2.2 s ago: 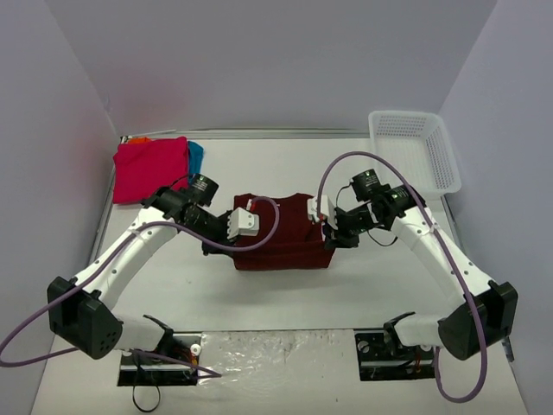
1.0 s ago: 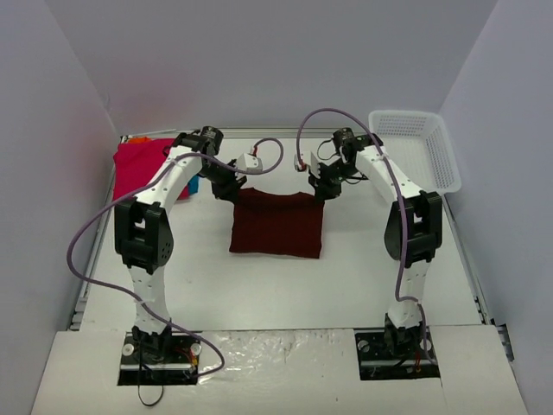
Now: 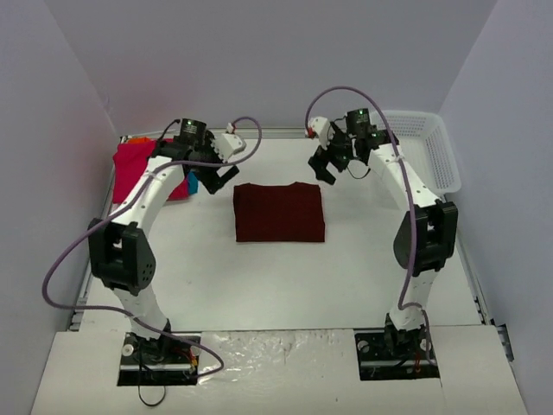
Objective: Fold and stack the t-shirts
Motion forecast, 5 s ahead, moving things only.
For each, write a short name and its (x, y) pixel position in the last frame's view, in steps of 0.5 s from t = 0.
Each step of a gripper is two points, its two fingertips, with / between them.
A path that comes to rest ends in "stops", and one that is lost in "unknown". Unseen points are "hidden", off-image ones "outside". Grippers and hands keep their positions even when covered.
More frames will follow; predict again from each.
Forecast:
left gripper: (213, 193)/(238, 170) (196, 211)/(201, 177) (188, 210)/(172, 178) (187, 212)/(172, 180) (192, 213)/(175, 181) (205, 220)/(178, 189) (211, 228)/(199, 189) (226, 224)/(216, 188) (233, 214)/(223, 180) (233, 217)/(227, 196) (239, 216)/(237, 208)
right gripper: (333, 183)/(310, 162) (301, 234)/(273, 217) (267, 249)/(240, 240) (251, 258)/(222, 254) (245, 249)/(230, 246) (245, 249)/(235, 247) (245, 248)/(236, 246) (239, 243)/(231, 242) (240, 243)/(230, 241) (251, 250)/(218, 248) (318, 255)/(280, 252)

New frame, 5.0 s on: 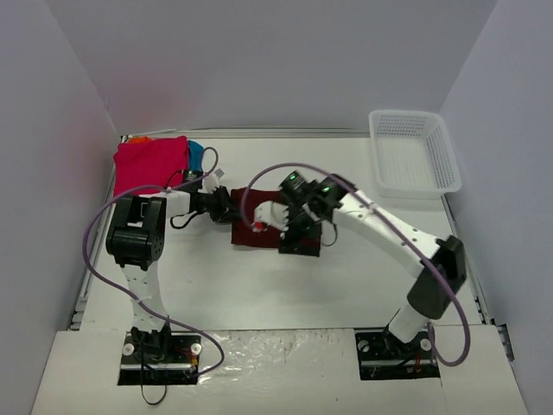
dark maroon t-shirt: (275, 220) (255, 200) (229, 175) (201, 163) (182, 158) (166, 154) (157, 154) (157, 153) (170, 146) (178, 140) (175, 138)
left gripper: (239, 216)/(237, 208) (232, 189)/(231, 184) (212, 159)/(216, 155) (186, 143)/(190, 139) (161, 141)/(165, 138) (139, 141)/(143, 138) (126, 144)/(131, 141) (127, 143)/(132, 140) (148, 134)/(153, 131) (162, 128)/(167, 125) (158, 126)/(164, 123)
right gripper: (318, 255)/(280, 252) (338, 256)/(313, 236) (335, 262)/(314, 237) (334, 268)/(315, 242) (332, 271)/(313, 245) (331, 273)/(312, 246) stops

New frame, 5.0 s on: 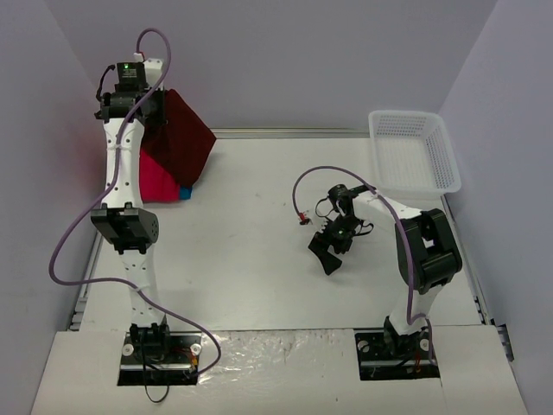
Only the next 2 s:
dark maroon t-shirt: (175, 138) (167, 140) (158, 149) (151, 158) (151, 158)
left gripper: (159, 126)/(164, 124) (148, 127)/(153, 125) (130, 136)/(140, 134) (110, 144)/(134, 142) (108, 143)/(138, 139)

